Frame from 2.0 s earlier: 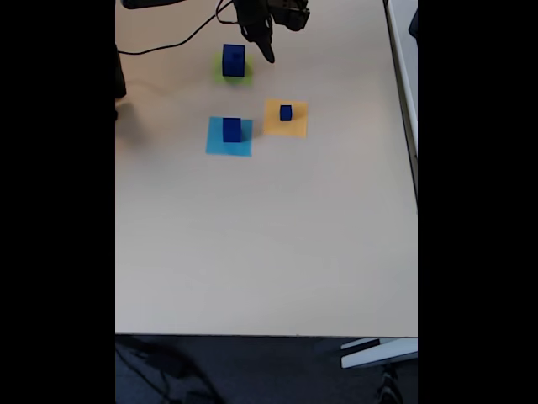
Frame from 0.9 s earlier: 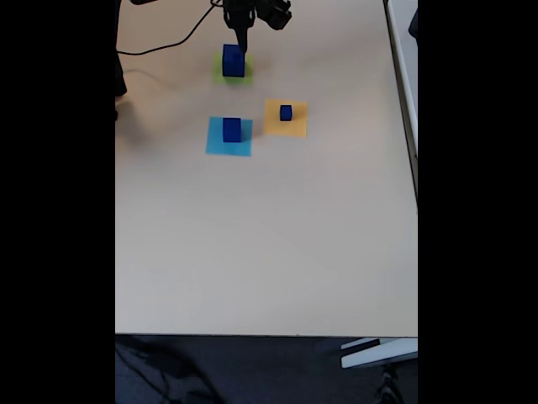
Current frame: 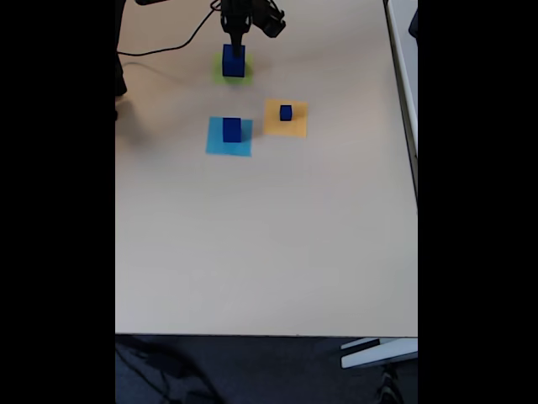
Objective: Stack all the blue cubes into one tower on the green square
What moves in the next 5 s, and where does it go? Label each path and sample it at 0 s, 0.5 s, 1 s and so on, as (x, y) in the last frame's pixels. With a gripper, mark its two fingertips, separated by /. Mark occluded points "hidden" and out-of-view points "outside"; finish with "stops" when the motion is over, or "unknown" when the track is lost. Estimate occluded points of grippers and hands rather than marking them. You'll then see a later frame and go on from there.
tiny blue cube: (237, 56) (237, 56) (237, 56) (237, 56) (236, 56) (236, 56) (237, 58) (246, 80) (249, 81) (250, 81) hidden
gripper: (239, 45)/(239, 56) (241, 50)/(240, 61) (239, 52)/(238, 62) (238, 55)/(238, 61) (235, 57)/(235, 60) (235, 57)/(234, 61) (235, 58)/(235, 65) (238, 55)/(238, 63) (244, 52)/(244, 61) (259, 53)/(254, 69) (264, 68)/(252, 88)

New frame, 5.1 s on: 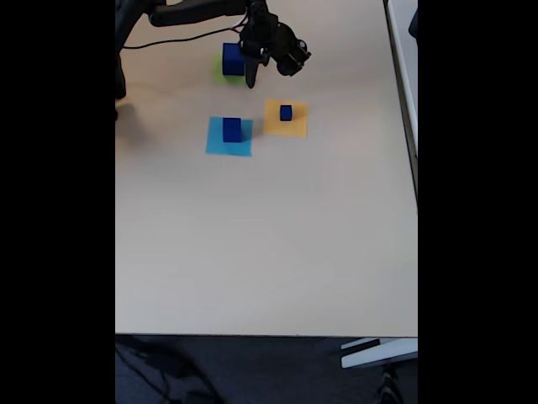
gripper: (266, 70)/(254, 88) (268, 76)/(255, 92) (264, 70)/(250, 87) (261, 69)/(247, 84) (259, 70)/(246, 84) (257, 75)/(244, 88) (256, 79)/(244, 91) stops

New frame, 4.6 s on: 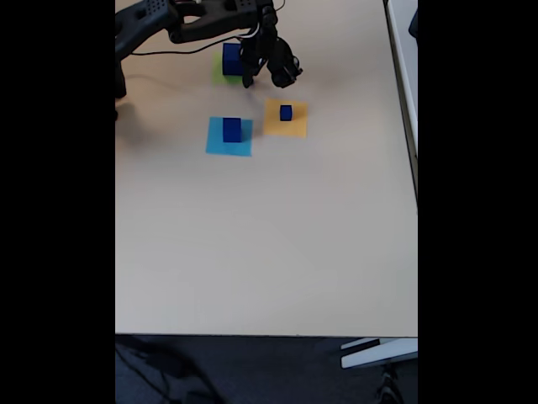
tiny blue cube: (250, 81) (250, 81) (250, 81) (251, 79) (256, 72) (262, 64) (256, 35) (240, 41) (238, 47) stops
gripper: (256, 79)/(249, 88) (255, 80)/(250, 86) (254, 81)/(253, 83) (252, 83)/(251, 85) (256, 81)/(255, 83) (266, 66)/(265, 68) (261, 34)/(261, 36) (244, 39)/(244, 41) (242, 46)/(241, 48) stops

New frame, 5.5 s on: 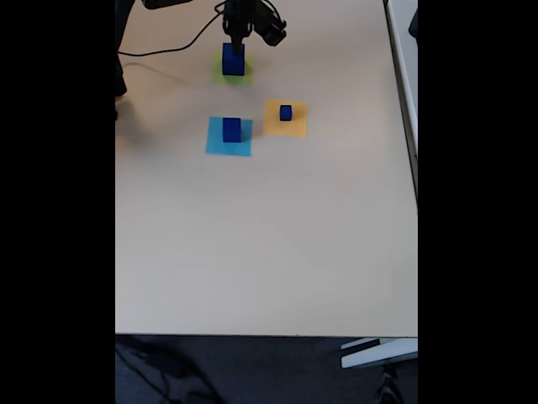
gripper: (240, 49)/(239, 53) (243, 44)/(242, 53) (245, 7)/(245, 7) (225, 28)/(225, 28) (210, 51)/(210, 51) (200, 90)/(200, 90) (192, 97)/(192, 97) stops

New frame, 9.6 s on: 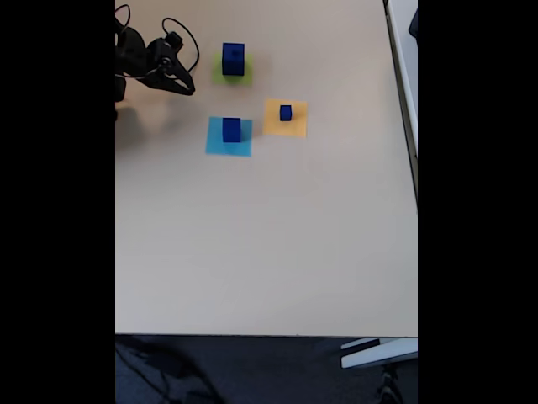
gripper: (192, 97)/(192, 97) (192, 97)/(192, 97) (192, 97)/(192, 97) (213, 80)/(213, 80) (232, 57)/(232, 57) (263, 72)/(263, 72) (242, 56)/(242, 56) (248, 34)/(248, 35) (247, 27)/(246, 31) (244, 28)/(241, 37) (241, 29)/(238, 40)

